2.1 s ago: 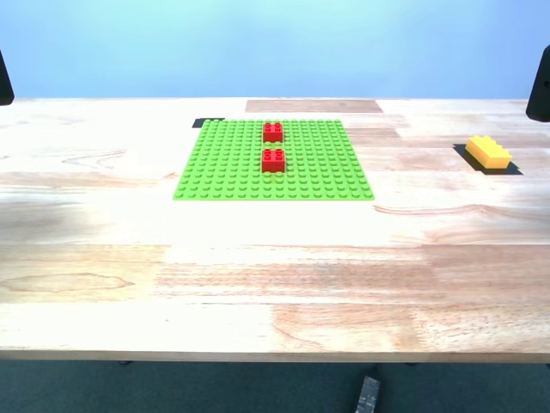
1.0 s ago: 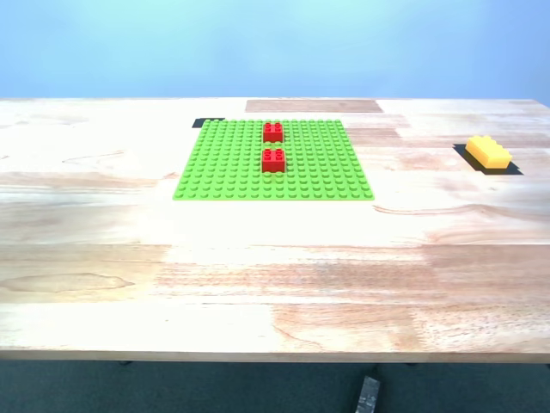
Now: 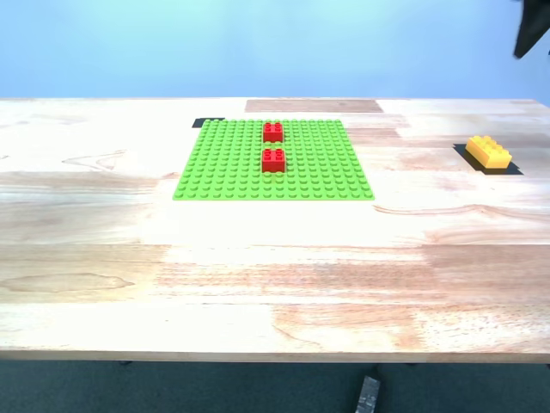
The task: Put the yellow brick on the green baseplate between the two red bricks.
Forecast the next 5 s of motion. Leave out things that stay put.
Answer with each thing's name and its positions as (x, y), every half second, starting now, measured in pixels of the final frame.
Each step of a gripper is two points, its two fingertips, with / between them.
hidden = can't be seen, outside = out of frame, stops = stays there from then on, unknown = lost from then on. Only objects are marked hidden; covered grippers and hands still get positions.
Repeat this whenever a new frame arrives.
yellow brick: (488, 152) (488, 152) (488, 152) (488, 152) (488, 152) (480, 85) (367, 29) (291, 85) (278, 134) (278, 142) (277, 140)
right gripper: (517, 58)/(548, 54) (487, 114)/(525, 113) (472, 140)/(505, 139) (469, 156)/(503, 151) (475, 157)/(498, 151) (468, 91)/(489, 84) (361, 39)/(372, 30) (291, 98)/(293, 87) (280, 146)/(280, 134) (279, 153)/(279, 141) (277, 152)/(277, 140)

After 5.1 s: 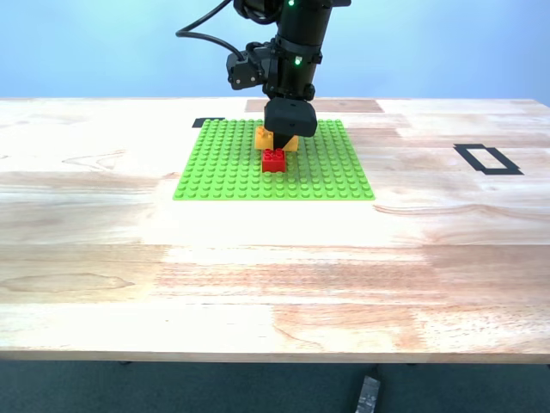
right gripper: (277, 151)/(277, 139) (275, 151)/(275, 139) (275, 156)/(276, 144) (272, 153)/(272, 141) (271, 142)/(272, 128) (271, 126)/(271, 116) (272, 128)/(272, 122) (271, 133)/(271, 127) (270, 137)/(270, 132) outside outside

